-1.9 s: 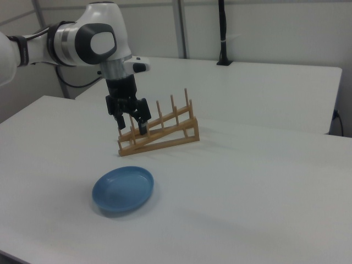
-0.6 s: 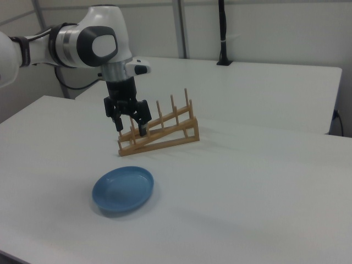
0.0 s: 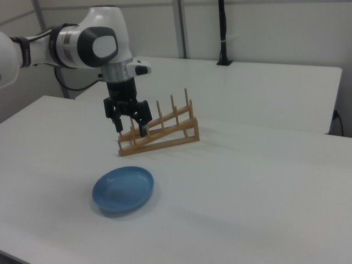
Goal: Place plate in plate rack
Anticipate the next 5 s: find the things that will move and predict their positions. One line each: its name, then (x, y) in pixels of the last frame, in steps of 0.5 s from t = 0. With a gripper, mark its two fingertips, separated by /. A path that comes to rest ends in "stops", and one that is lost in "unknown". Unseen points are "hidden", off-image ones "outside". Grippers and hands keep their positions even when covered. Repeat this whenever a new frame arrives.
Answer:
blue plate: (123, 189) (123, 189) (123, 189) (123, 189) (123, 189) (123, 189) (123, 185) (124, 180) (133, 151) (143, 119) (134, 106)
gripper: (144, 136)/(122, 132) (146, 146)/(124, 142) (143, 164)/(120, 157) (154, 174)/(132, 167) (156, 185)/(138, 181) (155, 188)/(141, 185) (152, 189)/(147, 188) (152, 184)/(150, 184) (154, 154)/(152, 154) (166, 109)/(164, 109) (156, 85)/(155, 86)

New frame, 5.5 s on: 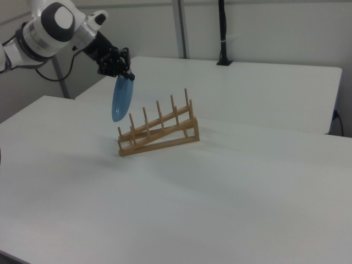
blue plate: (123, 96) (124, 102) (126, 108) (127, 112) (127, 113) (127, 113) (122, 110) (118, 109) (123, 114) (127, 119) (127, 119)
gripper: (134, 79)/(133, 79) (136, 87)/(135, 88) (133, 92)/(133, 93) (132, 94)/(131, 95) (130, 95)/(129, 96) (130, 93)/(130, 94) (118, 91)/(117, 92) (117, 90)/(116, 91) (123, 92)/(122, 93) (125, 100)/(125, 101) (125, 101)/(125, 102)

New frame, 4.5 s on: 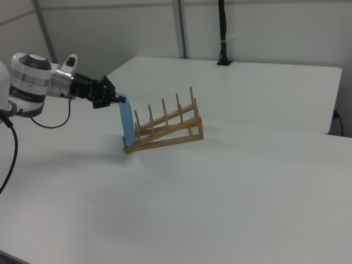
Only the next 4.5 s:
gripper: (125, 100)/(124, 101) (125, 101)/(125, 102) (126, 102)/(125, 103) (127, 102)/(126, 103) (128, 100)/(127, 102) (131, 99)/(129, 103) (131, 96)/(129, 99) (120, 88)/(115, 92) (105, 91)/(97, 92) (88, 94)/(72, 88)

